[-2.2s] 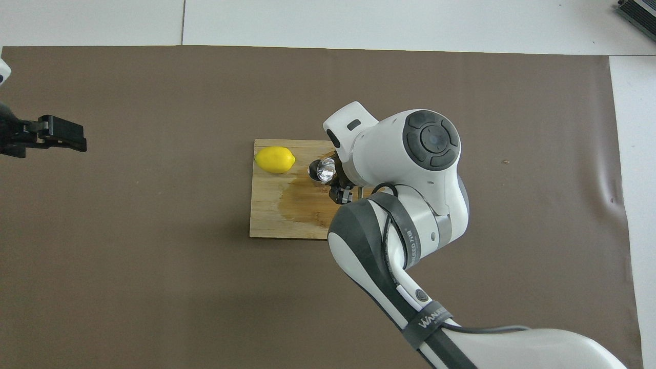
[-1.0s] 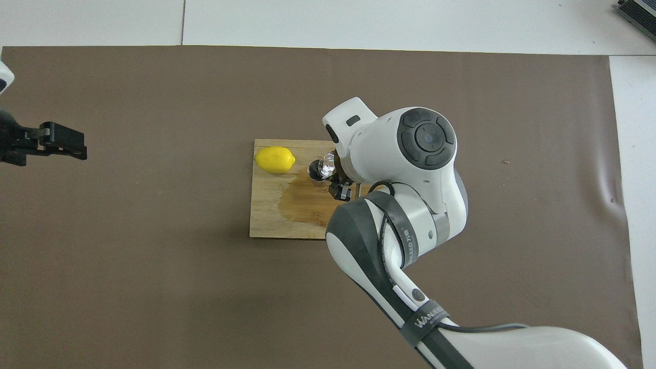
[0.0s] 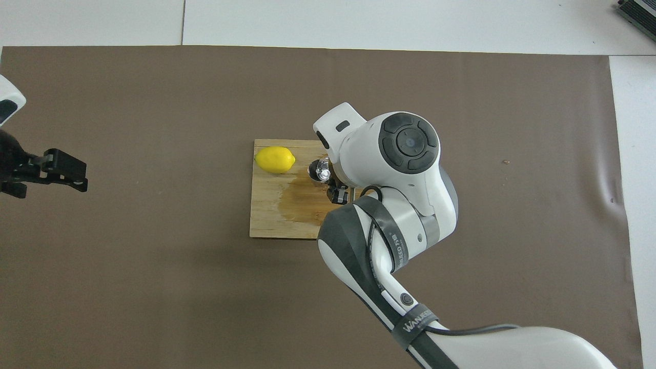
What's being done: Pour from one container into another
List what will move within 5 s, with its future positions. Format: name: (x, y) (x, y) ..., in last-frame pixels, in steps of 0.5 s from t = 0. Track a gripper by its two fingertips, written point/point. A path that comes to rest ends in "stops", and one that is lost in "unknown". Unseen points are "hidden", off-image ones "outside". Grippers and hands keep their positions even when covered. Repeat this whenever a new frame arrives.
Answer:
robot's left gripper: (79, 185)/(20, 192) (78, 176)/(20, 182) (77, 153)/(19, 160) stops

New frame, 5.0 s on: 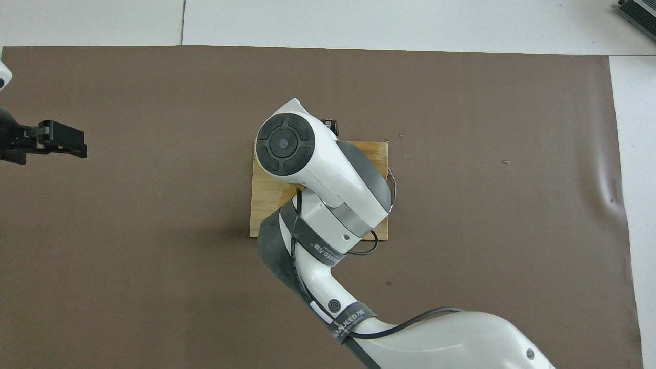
small clear glass: hidden hidden hidden (412, 94) (511, 104) (540, 143) (531, 159) (529, 172) stops
robot's right gripper: (332, 149)/(330, 170) (328, 149)/(324, 170) (335, 132)/(328, 153) (418, 86)/(409, 107) (514, 95)/(508, 113) (537, 131)/(534, 148) (515, 156)/(515, 173) (521, 166)/(520, 184) (523, 162)/(521, 180) (522, 147)/(519, 181) (538, 123)/(524, 153)

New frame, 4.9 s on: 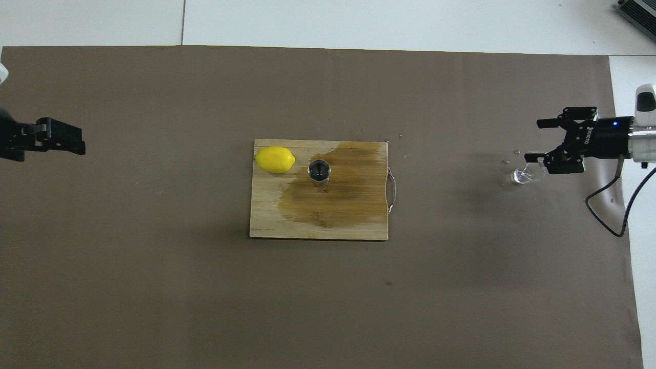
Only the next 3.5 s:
robot's right gripper: (534, 125)/(524, 157) (565, 127)/(531, 139) (580, 136)/(535, 137) (629, 134)/(577, 133) outside/(602, 138) (655, 157)/(599, 152) outside/(611, 163) outside/(626, 178)

